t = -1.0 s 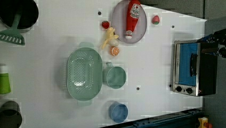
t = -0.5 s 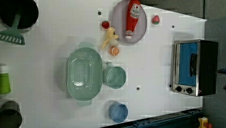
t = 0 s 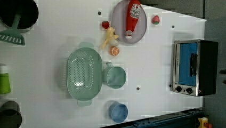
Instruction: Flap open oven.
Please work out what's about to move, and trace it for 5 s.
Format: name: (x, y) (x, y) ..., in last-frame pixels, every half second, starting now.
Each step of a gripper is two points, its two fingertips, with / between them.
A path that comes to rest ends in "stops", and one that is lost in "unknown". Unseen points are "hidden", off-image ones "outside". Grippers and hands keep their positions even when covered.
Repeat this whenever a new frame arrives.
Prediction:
blue oven door with black handle: (188, 64) (188, 64) (188, 64) (188, 64) (188, 64) (188, 64) (188, 64) (187, 64) (183, 64) (176, 64) (170, 63)
black robot gripper: (219, 72)/(224, 82) (208, 74)/(209, 79) (215, 69)/(216, 71) (215, 68)/(215, 70) (204, 65)/(204, 66) (197, 66)/(197, 67) (194, 64)/(194, 66) (192, 63)/(192, 65) (184, 62)/(184, 64) (169, 62)/(169, 63) (158, 62)/(158, 64)

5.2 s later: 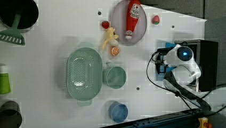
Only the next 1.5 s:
black robot gripper: (155, 62)/(155, 64) (154, 60)/(154, 62) (159, 54)/(159, 56) (184, 47)/(186, 51)

